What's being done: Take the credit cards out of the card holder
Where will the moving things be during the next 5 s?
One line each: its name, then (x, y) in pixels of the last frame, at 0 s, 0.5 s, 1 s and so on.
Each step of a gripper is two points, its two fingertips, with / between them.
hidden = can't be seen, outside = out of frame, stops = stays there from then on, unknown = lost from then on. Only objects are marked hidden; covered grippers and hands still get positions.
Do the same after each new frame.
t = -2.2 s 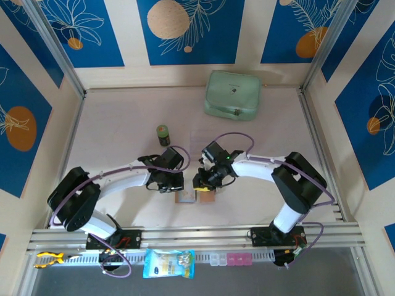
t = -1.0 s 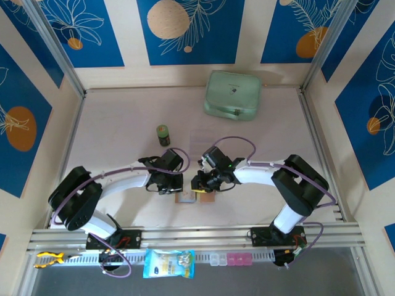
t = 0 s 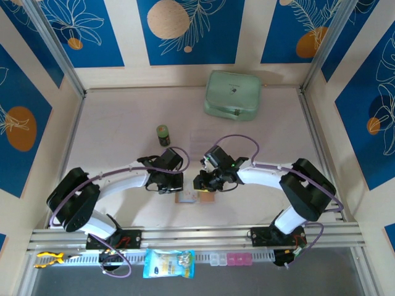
white patterned credit card: (191, 190) (192, 190) (192, 190) (191, 190) (191, 190) (196, 189) (200, 189) (199, 190) (199, 190) (199, 190) (205, 182)
robot's right gripper: (195, 188)/(199, 189) (197, 189)/(201, 190) (196, 190)/(199, 190) (195, 190)/(198, 190) (196, 190)/(197, 190) (203, 188)/(203, 188) (207, 188)/(207, 188) (208, 189)/(209, 189) (202, 188)/(203, 189) (203, 188)/(203, 188) (208, 184)/(208, 184)

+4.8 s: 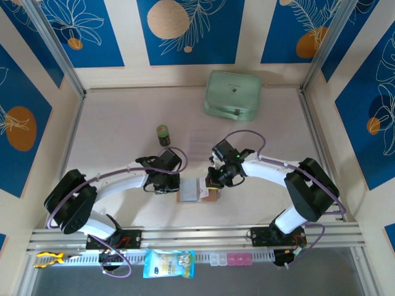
white patterned credit card: (204, 188) (207, 173) (204, 153) (203, 144) (203, 145) (203, 146) (203, 148) (202, 150) stops
robot's left gripper: (175, 190)/(175, 190) (174, 186)/(175, 186) (168, 185)/(169, 184) (165, 184)/(167, 184) (163, 182)/(165, 182) (162, 183)/(164, 183) (162, 184)/(163, 183) (162, 183)/(164, 183) (163, 183)/(164, 182) (163, 183)/(165, 182) (166, 181)/(168, 180)
robot's right gripper: (208, 187)/(208, 187) (210, 171)/(210, 171) (210, 152)/(210, 152) (206, 140)/(206, 140) (206, 146)/(206, 146) (206, 149)/(206, 149) (206, 148)/(207, 145) (207, 142)/(208, 138) (206, 144)/(207, 139) stops

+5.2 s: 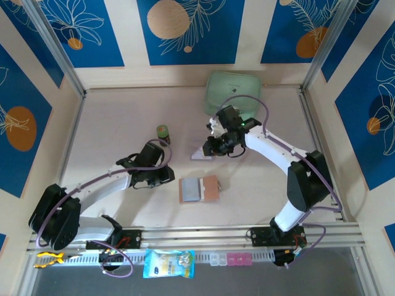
robot's left gripper: (169, 179)/(172, 178) (177, 182)/(181, 181) (181, 187)/(183, 187) (180, 192)/(181, 192) (178, 193)/(179, 193) (177, 193)/(178, 193) (176, 193)/(177, 193) stops
robot's right gripper: (205, 154)/(208, 154) (201, 177)/(206, 178) (199, 185)/(202, 185) (197, 188)/(199, 188) (196, 191)/(198, 191) (195, 191)/(198, 191) (196, 190)/(199, 190) (198, 192)/(201, 192) (193, 190)/(196, 190) (190, 190)/(194, 190) (193, 190)/(197, 190)

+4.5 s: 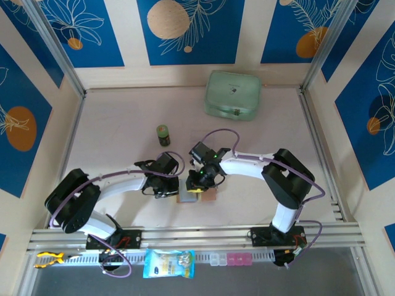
robot's left gripper: (175, 194)/(176, 194) (174, 194)/(175, 193) (178, 187)/(179, 187) (184, 187)/(188, 186) (187, 188)/(190, 187) (184, 190)/(189, 189) (187, 189)/(190, 188) (190, 187)/(193, 186) (199, 186)/(204, 185) (201, 184)/(210, 182) (201, 184)/(212, 182)
robot's right gripper: (190, 190)/(194, 190) (193, 190)/(197, 190) (194, 190)/(198, 190) (195, 189)/(199, 190) (195, 189)/(199, 190) (195, 189)/(199, 190) (195, 189)/(199, 190) (197, 184)/(202, 185) (209, 178)/(215, 179) (214, 179)/(220, 180) (216, 179)/(223, 180)

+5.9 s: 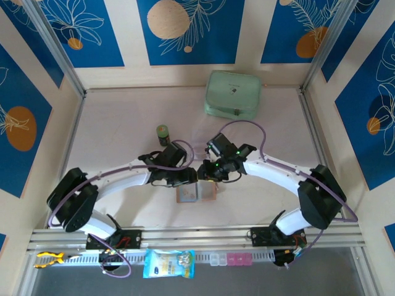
robot's left gripper: (187, 182)/(195, 180) (180, 187)/(183, 185) (182, 187)/(184, 187) (181, 190)/(183, 189) (181, 190)/(183, 189) (182, 189)/(184, 188) (186, 189)/(187, 189) stops
robot's right gripper: (200, 178)/(205, 179) (194, 182)/(197, 183) (193, 187)/(196, 187) (193, 188)/(196, 188) (193, 189)/(197, 189) (195, 187)/(200, 188) (198, 188)/(203, 189) (198, 188)/(202, 189) stops

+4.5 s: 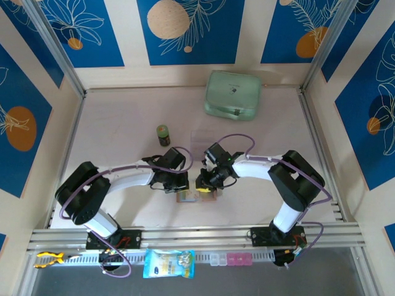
white patterned credit card: (193, 189) (195, 189) (198, 189) (200, 189) (201, 187) (202, 189) (201, 189) (201, 189) (201, 189) (203, 188) (204, 183)
robot's right gripper: (197, 189)/(200, 189) (198, 190)/(199, 190) (200, 188)/(200, 188) (207, 187)/(207, 187) (207, 185)/(207, 185) (207, 186)/(207, 186) (204, 186)/(206, 186) (202, 188)/(204, 188) (203, 189)/(204, 189) (208, 188)/(208, 188) (208, 183)/(208, 183)

